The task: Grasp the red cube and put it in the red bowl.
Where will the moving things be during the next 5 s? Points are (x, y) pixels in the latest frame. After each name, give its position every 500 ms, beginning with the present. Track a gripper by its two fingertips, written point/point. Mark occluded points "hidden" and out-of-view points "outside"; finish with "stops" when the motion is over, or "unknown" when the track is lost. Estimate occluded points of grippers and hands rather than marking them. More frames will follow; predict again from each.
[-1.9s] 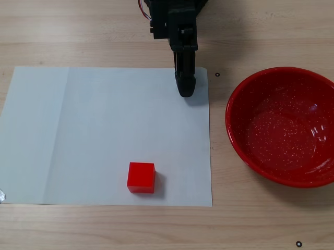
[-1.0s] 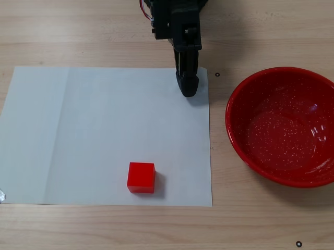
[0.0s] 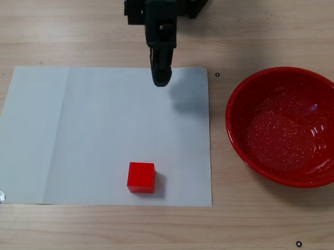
red cube: (141, 178) (141, 178) (141, 178) (141, 178) (141, 178) (141, 178) (141, 178) (141, 176) (142, 174) (142, 171) (139, 152)
black robot gripper: (161, 85)/(161, 81) (153, 98)/(153, 94) (143, 128)/(145, 115) (139, 164)/(143, 130) (140, 197)/(145, 139) (144, 209)/(147, 148) (144, 212)/(146, 153) (140, 211)/(143, 157) (140, 202)/(143, 157) (141, 192)/(143, 157) (138, 169)/(142, 137)

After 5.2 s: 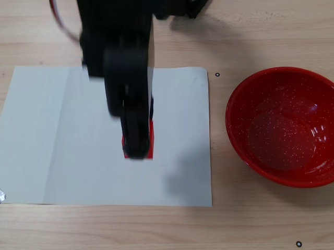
red cube: (138, 140) (183, 116) (259, 96) (288, 102) (293, 118) (298, 135) (301, 145) stops
black robot gripper: (137, 155)/(140, 124) (191, 129)/(184, 101) (276, 105)/(252, 78) (311, 104)/(274, 81) (289, 102)/(265, 86) (268, 100)/(255, 90) (232, 105)/(228, 99) (195, 107)/(193, 102) (182, 108)/(181, 103) (186, 105)/(185, 101) (190, 99)/(189, 95)

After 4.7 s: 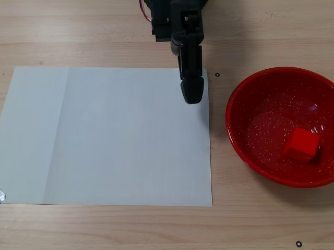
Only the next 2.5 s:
black robot gripper: (194, 102)/(192, 97) (188, 97)/(187, 93) (188, 96)/(187, 91) (188, 95)/(187, 91) (185, 95)/(185, 91) (185, 95)/(185, 91)

